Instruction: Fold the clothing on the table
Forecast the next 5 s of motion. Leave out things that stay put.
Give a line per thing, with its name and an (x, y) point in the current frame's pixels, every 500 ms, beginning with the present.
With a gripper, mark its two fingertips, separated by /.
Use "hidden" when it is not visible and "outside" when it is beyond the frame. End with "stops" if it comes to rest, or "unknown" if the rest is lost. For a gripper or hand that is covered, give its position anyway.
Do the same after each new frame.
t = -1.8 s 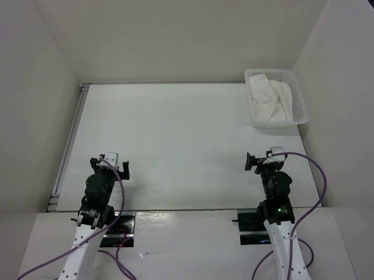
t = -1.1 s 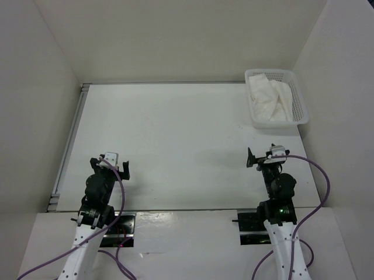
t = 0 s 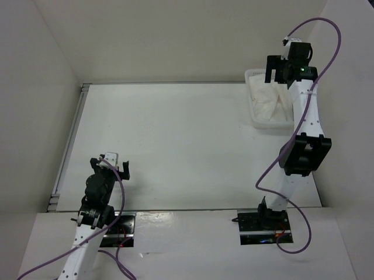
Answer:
white pleated skirt: (270, 99) (270, 99) (270, 99) (270, 99) (270, 99) (270, 99) (270, 99) (270, 99) (270, 99) (266, 96) (264, 84)
white plastic basket: (276, 97) (276, 97) (276, 97) (276, 97) (276, 97) (276, 97) (276, 97) (276, 97) (276, 97) (272, 95) (267, 94)
robot's left gripper: (108, 158)/(128, 161) (100, 140)/(123, 146) (72, 81)/(100, 79) (81, 99)/(105, 99) (77, 108)/(100, 110) (73, 120)/(96, 118) (77, 125)/(98, 122) (78, 124)/(99, 122) (81, 127)/(102, 124) stops
robot's right gripper: (268, 79)/(289, 79) (274, 90)/(293, 90) (269, 103)/(286, 104) (266, 99)/(281, 101) (261, 96)/(261, 96) (260, 91)/(277, 91) (259, 105)/(273, 105) (269, 97)/(269, 97) (270, 95)/(288, 95) (267, 103)/(274, 103) (266, 62)/(266, 62)

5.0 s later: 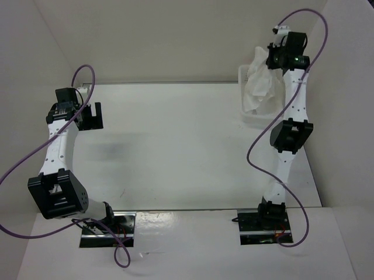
white pleated skirt: (264, 83) (191, 96) (135, 157) (133, 159) (138, 156) (143, 153) (148, 149) (158, 143) (167, 139) stops
robot's left gripper: (80, 127)/(101, 125) (83, 127)/(104, 125) (87, 136)/(107, 135) (89, 139)/(108, 137) (67, 145)/(87, 139) (65, 152)/(84, 143) (70, 149)/(88, 142) (96, 143)/(111, 140) (114, 116)/(126, 113) (134, 109)/(144, 107) (138, 102)/(143, 101)
robot's right gripper: (266, 62)/(266, 62) (166, 83)/(172, 68) (200, 99)/(213, 91) (190, 123)/(201, 113) (152, 130)/(159, 117) (148, 142)/(154, 130) (159, 131)/(159, 131) (199, 112)/(199, 112) (189, 136)/(189, 136) (190, 141)/(199, 130) (191, 141)/(200, 130)

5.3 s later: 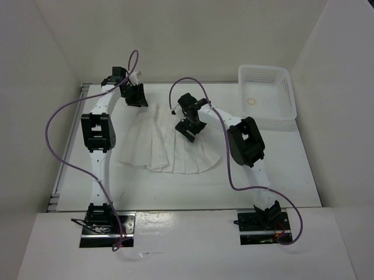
white pleated skirt: (168, 142) (173, 138) (173, 138) (173, 138) (173, 138) (173, 138) (173, 138) (173, 138) (173, 138) (175, 140) (178, 141)
robot's left gripper: (141, 105)/(148, 105) (95, 13)/(121, 20) (138, 90)/(152, 93) (107, 82)/(122, 86) (114, 119)/(128, 117) (127, 109)/(141, 107) (139, 106)/(153, 106) (137, 107)/(151, 108) (145, 105)/(145, 105) (144, 114)/(144, 114) (143, 111)/(143, 111)
robot's right gripper: (193, 140)/(202, 129) (204, 123)/(215, 113) (206, 127)/(217, 116) (206, 126)/(218, 115) (209, 131)/(221, 120) (212, 135)/(223, 123) (211, 132)/(222, 120) (209, 130)/(220, 119) (209, 131)/(220, 119) (204, 104)/(216, 96) (194, 117)/(204, 111)

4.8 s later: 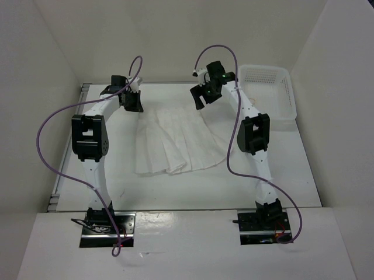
white pleated skirt: (178, 141) (178, 141) (179, 142) (179, 123) (178, 103) (177, 98) (175, 126) (176, 147) (179, 147) (181, 145) (181, 145)
robot's left gripper: (143, 111)/(143, 111) (144, 111)/(144, 111) (146, 112)/(146, 112) (152, 120)/(152, 120) (137, 95)/(137, 95) (130, 74)/(130, 74) (122, 82)/(122, 82) (139, 116)/(139, 116) (132, 105)/(146, 110) (138, 109)/(153, 113) (141, 121)/(154, 126)
robot's right gripper: (197, 109)/(208, 102) (194, 116)/(204, 111) (191, 115)/(199, 111) (191, 114)/(194, 112) (198, 100)/(198, 100) (193, 70)/(193, 70) (200, 82)/(200, 82) (192, 107)/(192, 107) (197, 91)/(210, 85) (204, 100)/(218, 94) (221, 115)/(235, 109)

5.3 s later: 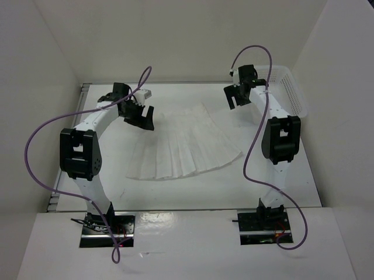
white pleated skirt: (181, 145) (181, 145) (181, 145) (181, 145) (182, 147) (185, 148) (187, 148) (186, 149) (184, 150) (182, 149) (166, 128)
robot's left gripper: (140, 124)/(154, 129) (139, 123)/(152, 128) (132, 113)/(144, 115) (139, 115)/(149, 116) (146, 117)/(152, 118) (149, 123)/(152, 123) (148, 124)/(151, 124) (148, 124)/(151, 125) (148, 125)/(150, 126) (148, 124)/(148, 124) (144, 92)/(144, 92)
robot's right gripper: (232, 108)/(248, 102) (229, 105)/(245, 100) (193, 107)/(204, 101) (194, 112)/(204, 107) (195, 112)/(205, 107) (195, 114)/(205, 109) (207, 106)/(217, 102) (196, 111)/(204, 107) (198, 111)/(198, 111) (198, 111)/(198, 111) (200, 103)/(200, 103)

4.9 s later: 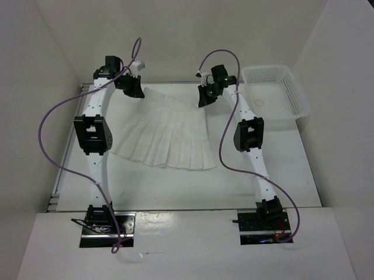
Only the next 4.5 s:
white pleated skirt: (166, 132) (170, 126) (174, 127) (176, 142) (173, 157) (173, 168) (173, 169) (173, 151) (174, 134) (175, 140)
robot's left gripper: (144, 97)/(144, 97) (142, 90)/(142, 90) (138, 109)/(138, 109) (136, 122)/(136, 122) (133, 134)/(133, 134) (134, 153)/(134, 153) (136, 153)/(136, 153) (137, 121)/(137, 121) (138, 110)/(138, 110) (140, 127)/(140, 127)
robot's right gripper: (200, 106)/(200, 106) (205, 83)/(205, 83) (202, 93)/(202, 93) (201, 104)/(201, 104) (199, 137)/(199, 137) (202, 151)/(202, 151) (203, 150)/(203, 150) (202, 106)/(202, 106) (199, 89)/(199, 89) (203, 107)/(203, 107)

